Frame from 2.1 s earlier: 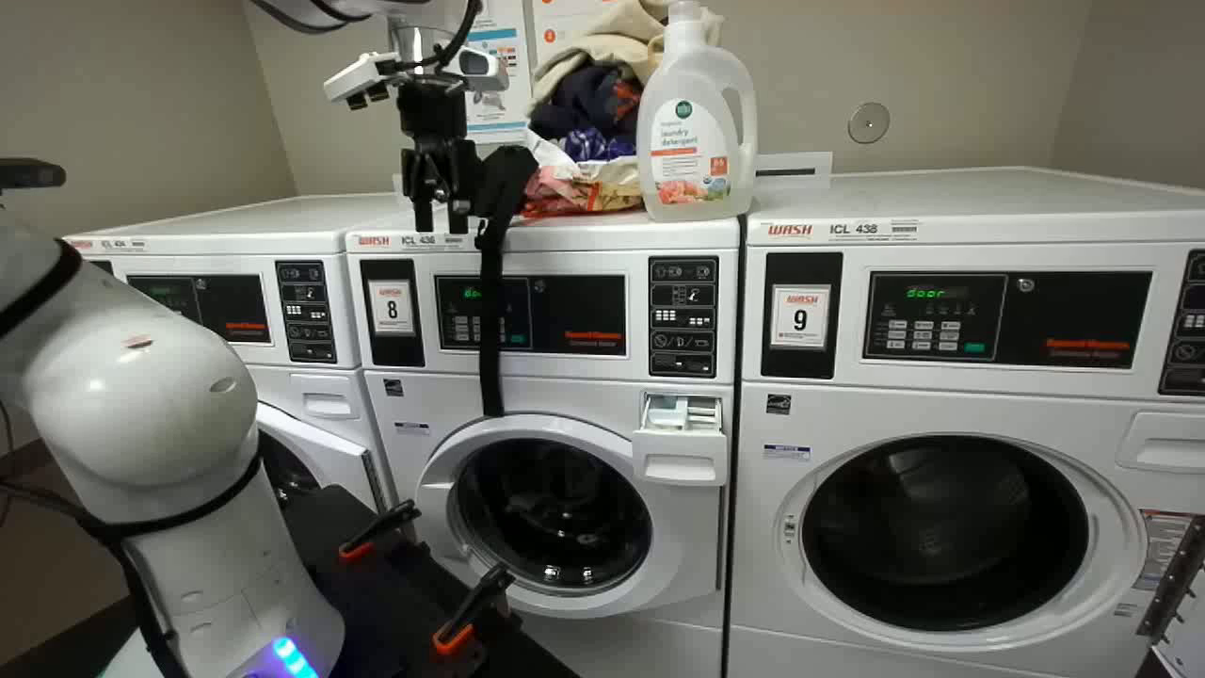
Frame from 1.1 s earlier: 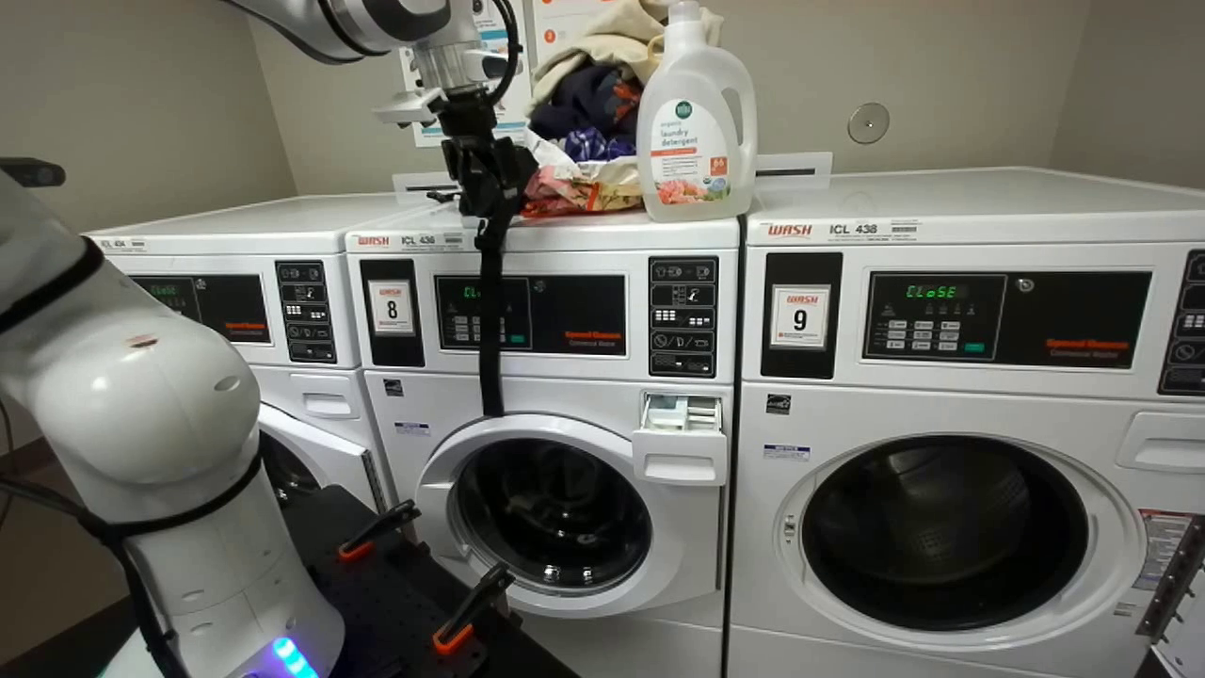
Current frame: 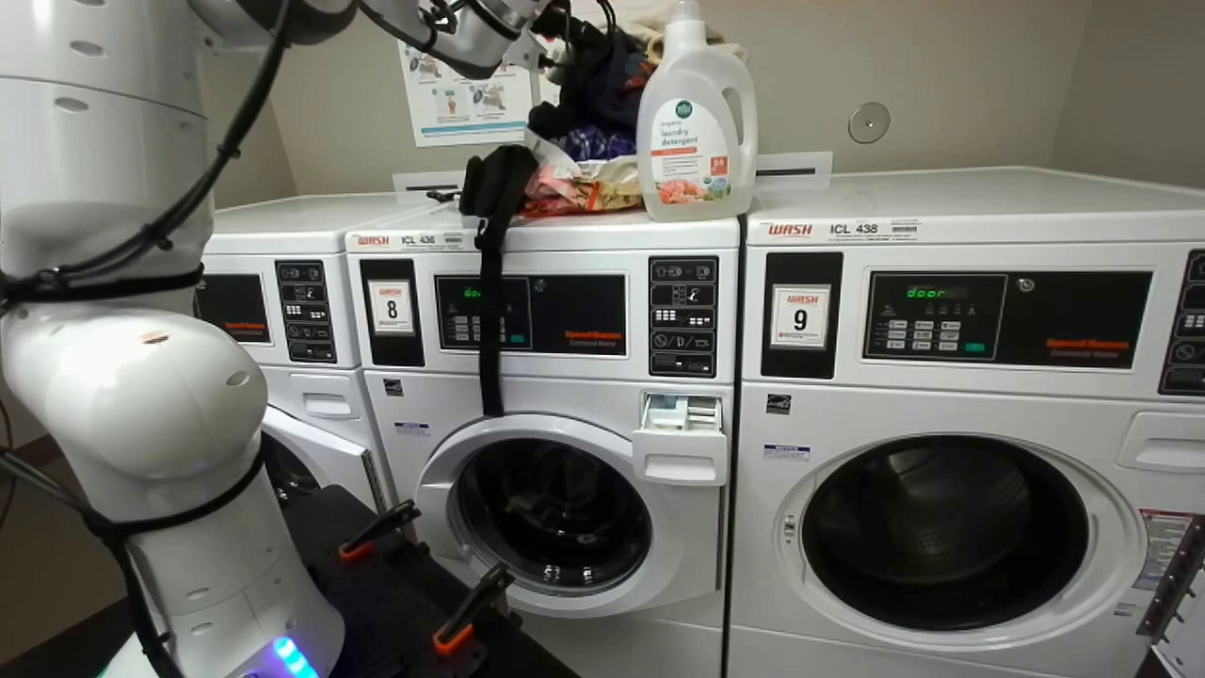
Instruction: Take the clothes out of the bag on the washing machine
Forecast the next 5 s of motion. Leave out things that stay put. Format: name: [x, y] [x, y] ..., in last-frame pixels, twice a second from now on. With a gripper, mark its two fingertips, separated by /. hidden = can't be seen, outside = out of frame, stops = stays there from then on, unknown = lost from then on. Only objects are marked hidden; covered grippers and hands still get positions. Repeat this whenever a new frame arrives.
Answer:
cream sweater: [618, 49] [618, 49] [618, 53] [619, 56] [619, 55] [609, 47] [567, 40] [499, 73] [421, 121] [378, 149] [374, 159]
gripper: [612, 56]/[584, 47] [599, 3]/outside [629, 67]/[609, 56] [634, 69]/[625, 64] [615, 78]/[613, 77] [591, 50]/[589, 49] [523, 23]/[520, 21] [422, 26]/[420, 23] [340, 35]/[337, 32] [374, 66]/[371, 63] [430, 124]/[419, 112]

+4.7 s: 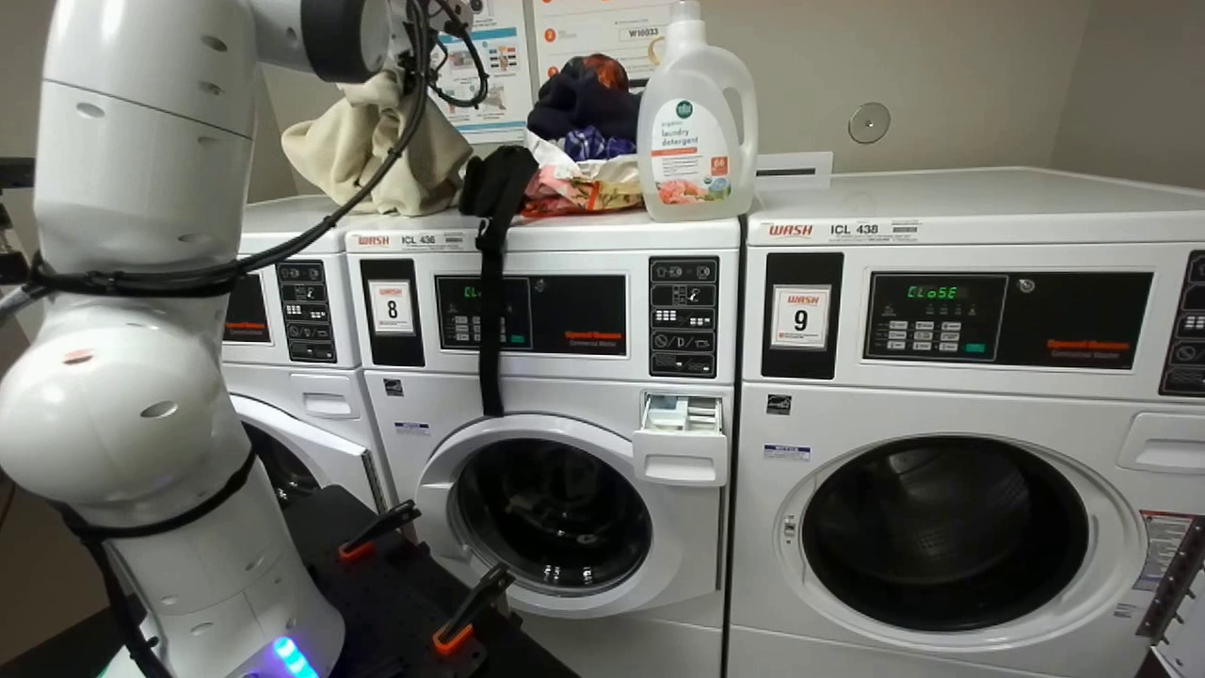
cream sweater: [377, 151] [371, 167] [373, 179] stops
gripper: [409, 93]/[407, 89] [424, 134]/[406, 114] [430, 111]/[400, 83] [464, 66]/[432, 51] [511, 44]/[480, 36] [524, 56]/[495, 49] [525, 63]/[496, 56] [545, 65]/[516, 56] [565, 82]/[535, 78] [584, 96]/[555, 96] [580, 109]/[564, 109]

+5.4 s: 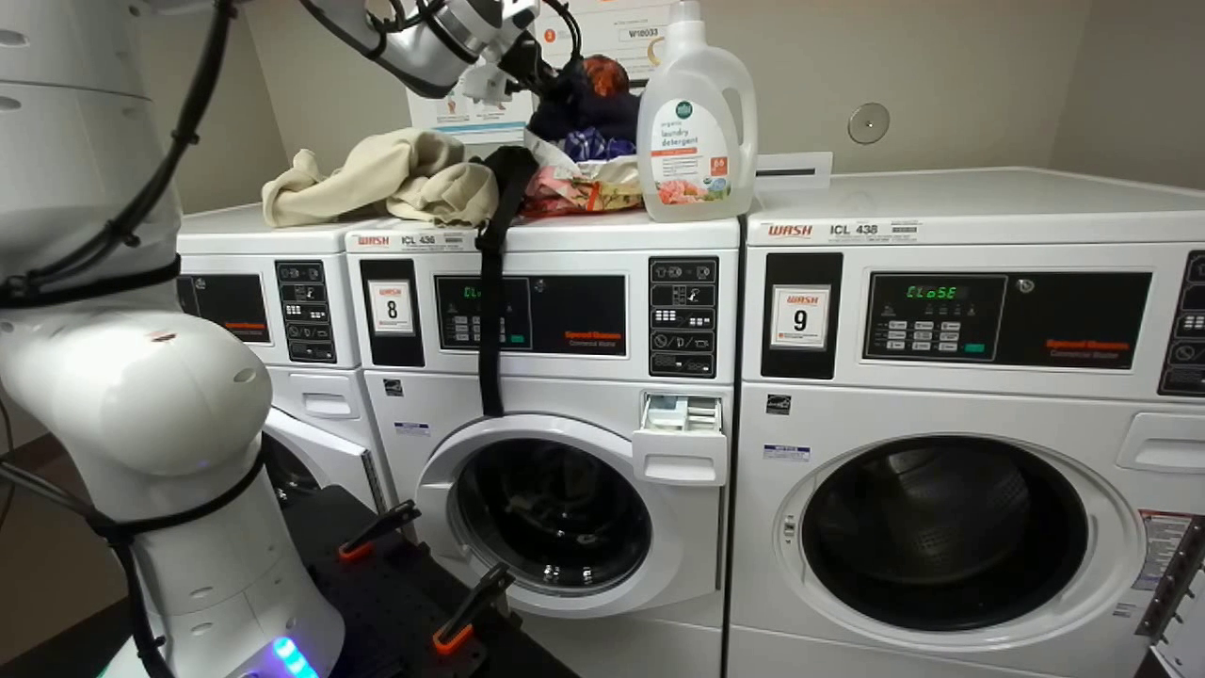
navy sweatshirt with orange print: [591, 100] [577, 90] [563, 81] [511, 80] [433, 87] [402, 118] [371, 148] stops
gripper: [575, 109]/[570, 109] [563, 96]/[560, 95] [500, 46]/[497, 43] [408, 2]/outside outside [239, 43]/[235, 39] [296, 82]/[283, 68] [384, 87]/[354, 59] [483, 50]/[451, 33] [539, 8]/[508, 7] [554, 14]/[525, 16]

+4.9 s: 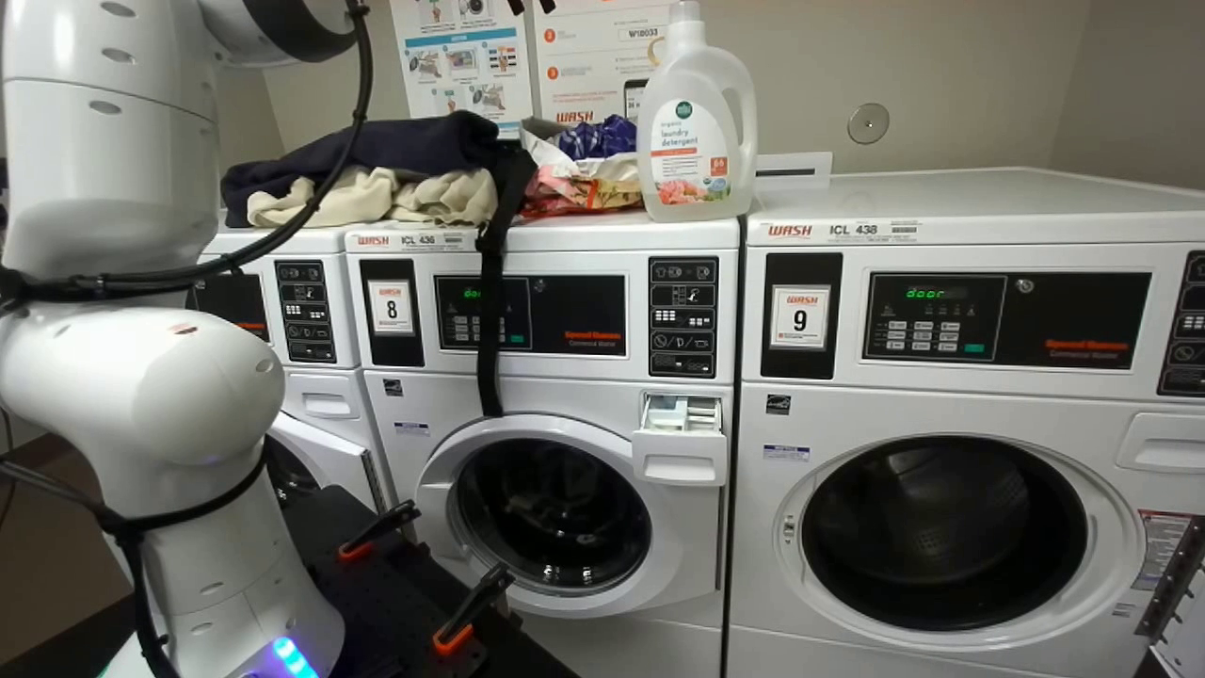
gripper: [551, 11]/[521, 13] [564, 30]/[536, 33] [595, 75]/[568, 78] [630, 126]/[606, 125] [628, 161]/[614, 157] [622, 154]/[619, 153] [614, 132]/[611, 132] [602, 100]/[600, 100] [604, 93]/[596, 94] [602, 78]/[582, 82] [604, 85]/[583, 88]

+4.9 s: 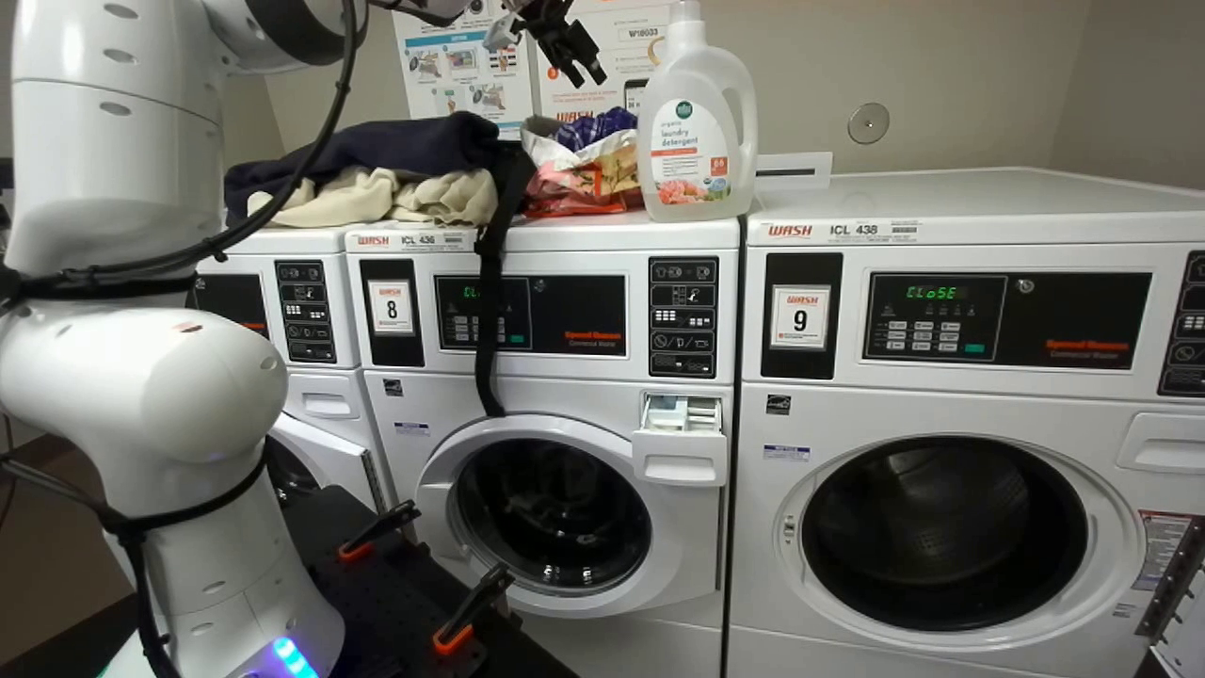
blue plaid garment: [595, 137] [595, 137] [595, 137] [594, 132] [581, 107] [529, 79] [473, 78] [421, 90] [416, 120] stops
gripper: [602, 81]/[581, 85] [612, 128]/[596, 129] [609, 152]/[604, 151] [599, 135]/[598, 135] [557, 81]/[556, 79] [468, 21]/[466, 19] outside outside [324, 62]/[320, 57] [432, 110]/[414, 92] [471, 64]/[443, 44]

